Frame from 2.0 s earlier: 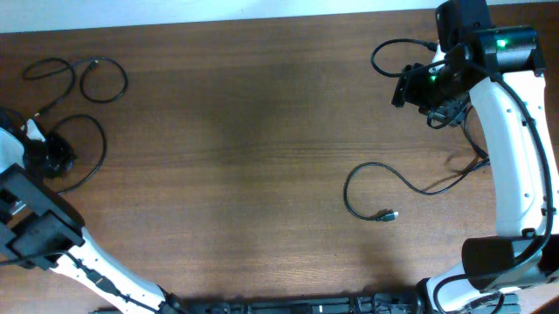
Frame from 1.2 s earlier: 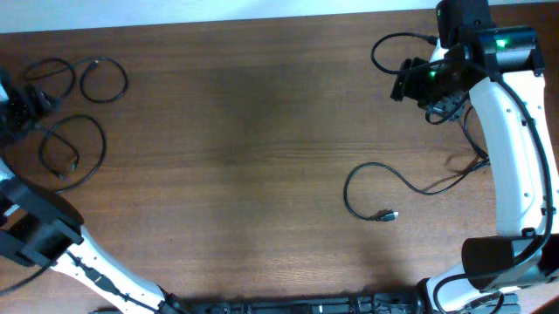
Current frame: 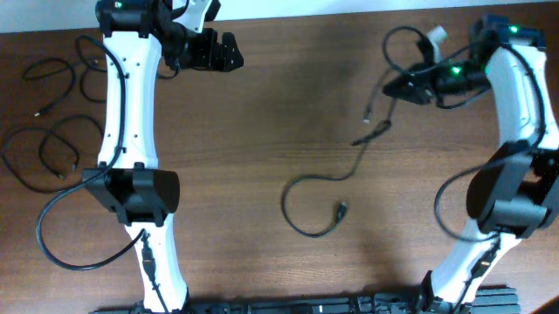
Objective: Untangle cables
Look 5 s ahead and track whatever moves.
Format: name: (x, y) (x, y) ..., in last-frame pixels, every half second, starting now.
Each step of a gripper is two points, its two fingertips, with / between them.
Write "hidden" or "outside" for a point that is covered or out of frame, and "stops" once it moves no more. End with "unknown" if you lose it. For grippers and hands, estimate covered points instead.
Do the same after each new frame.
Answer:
black cable with large plug: (342, 166) (323, 153) (309, 135) (301, 123) (303, 124) (305, 125) (311, 123) (313, 123) (314, 122) (290, 127) (279, 129)
robot's left gripper: (208, 62)/(244, 62) (332, 99)/(342, 127) (344, 112)/(344, 112) (309, 60)/(309, 60) (313, 68)/(313, 68) (273, 66)/(273, 66) (317, 70)/(317, 70) (253, 72)/(253, 72) (310, 72)/(310, 72) (264, 72)/(264, 72) (248, 71)/(248, 71)
robot's right gripper: (384, 88)/(384, 88) (365, 61)/(365, 61) (361, 60)/(368, 69) (321, 85)/(349, 78) (322, 78)/(322, 78) (346, 71)/(354, 70) (329, 88)/(330, 87) (335, 76)/(336, 77) (321, 92)/(339, 88) (306, 94)/(306, 94) (360, 64)/(378, 66)

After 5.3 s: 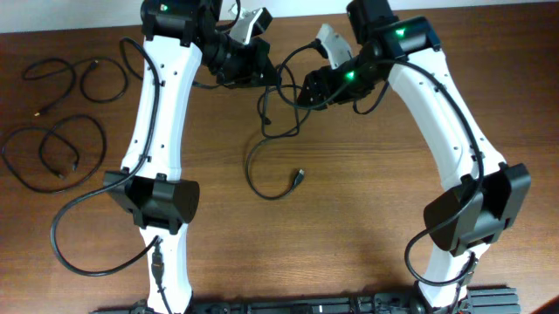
black cable with large plug: (277, 130) (286, 123) (281, 118) (180, 55) (161, 44) (172, 51) (177, 55) (178, 58) (172, 69) stops
robot's left gripper: (279, 81)/(279, 81) (271, 76)/(271, 76) (216, 84)/(216, 84) (118, 4)/(118, 4) outside (129, 73)/(166, 59) (148, 56)/(161, 49) (180, 48)/(186, 47) (148, 109)/(164, 100) (141, 47)/(156, 36) (145, 79)/(145, 79)
robot's right gripper: (300, 103)/(324, 97) (313, 100)/(313, 100) (312, 73)/(312, 73) (346, 75)/(369, 84) (348, 76)/(371, 84) (347, 78)/(374, 87) (349, 79)/(376, 88) stops

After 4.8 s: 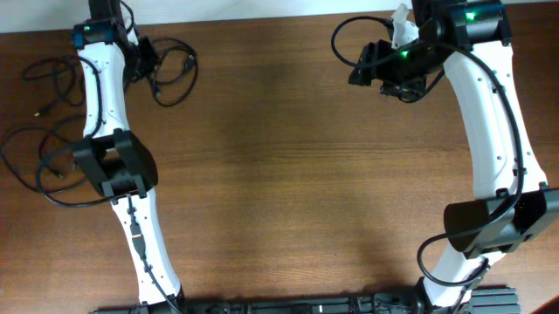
robot's left gripper: (153, 68)/(156, 67) (158, 46)/(158, 46) (153, 83)/(153, 83) (146, 126)/(146, 126) (141, 61)/(141, 61) (132, 58)/(137, 56) (147, 89)/(149, 88) (142, 89)/(148, 86) (59, 46)/(110, 18) (76, 95)/(127, 68) (77, 95)/(128, 69)
robot's right gripper: (350, 81)/(378, 90) (350, 81)/(378, 90) (351, 82)/(378, 91) (351, 83)/(378, 92) (351, 83)/(378, 92) (351, 83)/(378, 92) (351, 83)/(378, 92) (349, 84)/(380, 94) (402, 121)/(442, 124) (416, 212)/(471, 208) (399, 213)/(448, 199)

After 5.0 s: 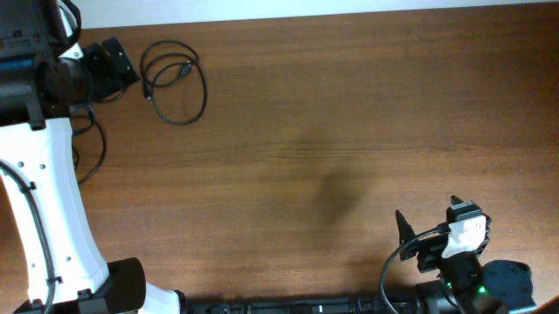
robot's left gripper: (77, 95)/(128, 69) (77, 95)/(128, 68) (77, 95)/(128, 69) (77, 95)/(128, 69) (92, 175)/(143, 149) (139, 167)/(190, 175) (140, 180)/(189, 177) (141, 187)/(188, 181) stops
robot's right gripper: (399, 213)/(448, 199) (389, 174)/(434, 166) (398, 171)/(445, 167) stops

